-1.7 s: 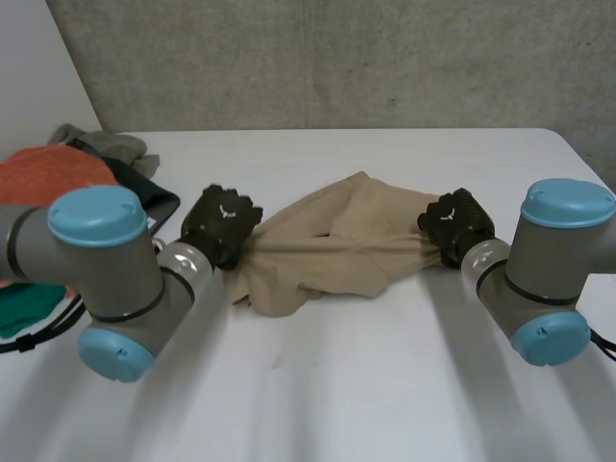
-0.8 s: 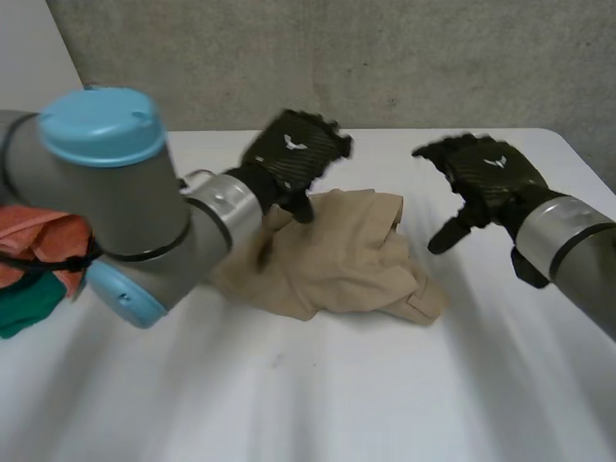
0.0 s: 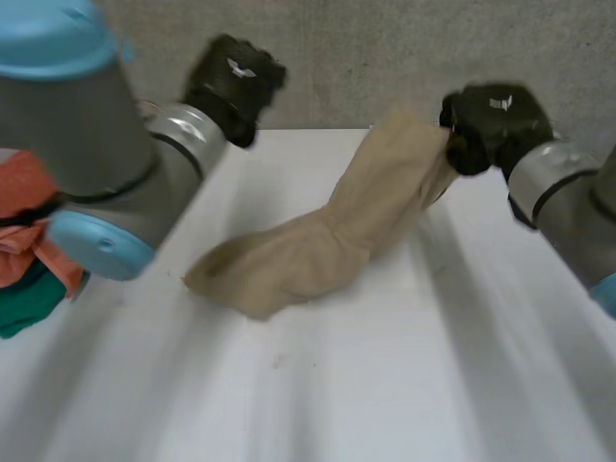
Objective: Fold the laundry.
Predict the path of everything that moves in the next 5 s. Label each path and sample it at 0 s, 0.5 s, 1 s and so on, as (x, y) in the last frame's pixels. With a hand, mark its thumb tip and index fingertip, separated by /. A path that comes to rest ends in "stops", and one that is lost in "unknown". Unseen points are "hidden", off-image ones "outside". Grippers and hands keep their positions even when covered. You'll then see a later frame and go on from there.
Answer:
tan shorts: (329, 224) (336, 242) (342, 259) (348, 276) (341, 224) (341, 227) (347, 184) (341, 103) (321, 274) (316, 324) (315, 326)
left robot hand: (246, 143)/(277, 94) (252, 179)/(279, 122) (258, 215)/(280, 150) (264, 250)/(282, 177) (242, 184)/(252, 143) (223, 190)/(232, 171) (214, 258)/(228, 243) outside (194, 376)/(217, 357) (173, 442)/(215, 379) (176, 447)/(217, 379)
right robot hand: (454, 159)/(446, 130) (449, 180)/(431, 136) (445, 201)/(415, 142) (440, 222)/(400, 148) (458, 148)/(435, 106) (468, 156)/(452, 136) (466, 233)/(445, 218) outside (465, 328)/(437, 307) (465, 351)/(439, 330) (448, 325)/(430, 305)

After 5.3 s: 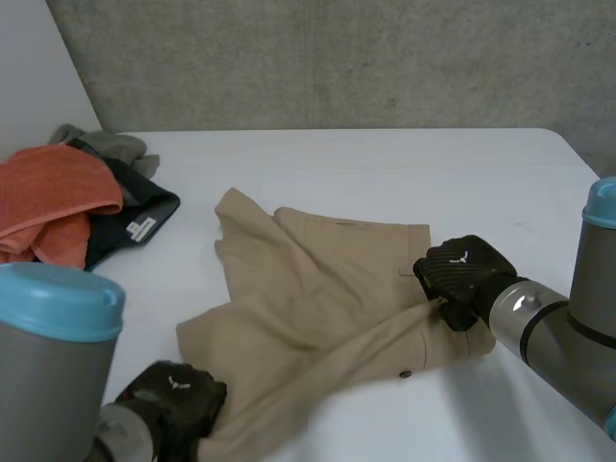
tan shorts: (315, 325) (308, 212) (314, 208) (321, 205) (323, 167) (323, 106) (322, 46) (331, 145) (335, 226) (323, 260) (314, 316)
left robot hand: (190, 456)/(210, 431) (99, 216)/(119, 185) (150, 220)/(168, 192) (201, 224)/(217, 199) (204, 181)/(218, 159) (175, 105)/(187, 88) (146, 30)/(156, 16) (174, 152)/(188, 133) (203, 239)/(216, 216) (182, 340)/(203, 317) (179, 319)/(210, 272)
right robot hand: (446, 315)/(429, 296) (546, 168)/(523, 150) (501, 192)/(481, 172) (456, 215)/(440, 193) (443, 190)/(430, 165) (453, 132)/(440, 103) (462, 75)/(450, 41) (460, 201)/(436, 140) (441, 317)/(415, 244) (458, 320)/(436, 284) (456, 347)/(436, 323)

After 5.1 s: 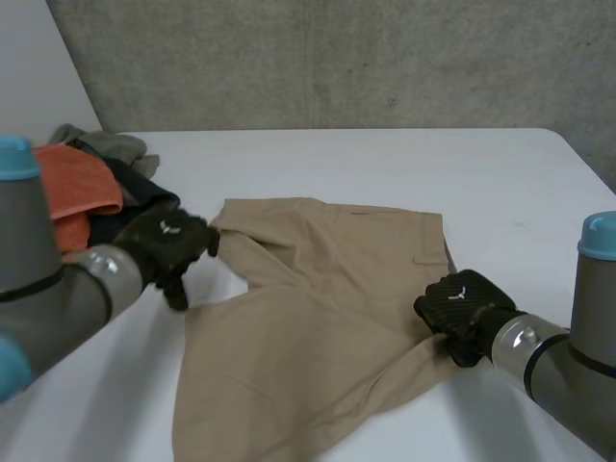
tan shorts: (313, 327) (315, 321) (315, 319) (312, 321) (308, 322) (304, 323) (303, 323) (302, 313) (303, 310) (327, 342) (334, 248)
left robot hand: (180, 307)/(213, 254) (226, 270)/(245, 243) (222, 272)/(241, 246) (208, 278)/(230, 249) (194, 280)/(216, 255) (180, 282)/(201, 260) (156, 289)/(192, 228) (164, 425)/(222, 360) (183, 456)/(200, 424) (168, 460)/(191, 441) (196, 182)/(203, 159)
right robot hand: (454, 354)/(434, 331) (459, 353)/(439, 326) (460, 352)/(440, 326) (457, 353)/(438, 328) (454, 355)/(435, 330) (451, 356)/(433, 333) (446, 355)/(427, 331) (439, 310)/(422, 286) (441, 298)/(427, 278) (510, 397)/(483, 379) (450, 220)/(435, 193)

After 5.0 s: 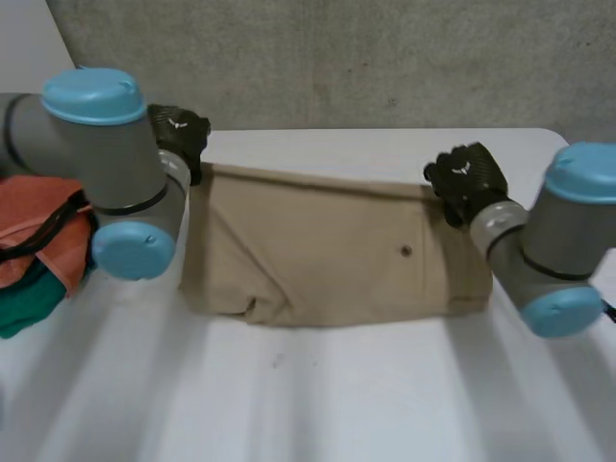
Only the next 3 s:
tan shorts: (334, 248) (330, 258) (366, 265) (358, 270) (338, 275) (339, 279) (340, 280)
left robot hand: (196, 182)/(203, 159) (216, 232)/(234, 155) (220, 270)/(240, 175) (202, 267)/(216, 171) (272, 261)/(298, 167) (297, 300)/(327, 219) (293, 276)/(337, 176)
right robot hand: (450, 220)/(435, 193) (458, 281)/(433, 217) (509, 282)/(491, 243) (378, 276)/(361, 250) (360, 259)/(342, 196) (402, 281)/(383, 205) (415, 303)/(400, 223)

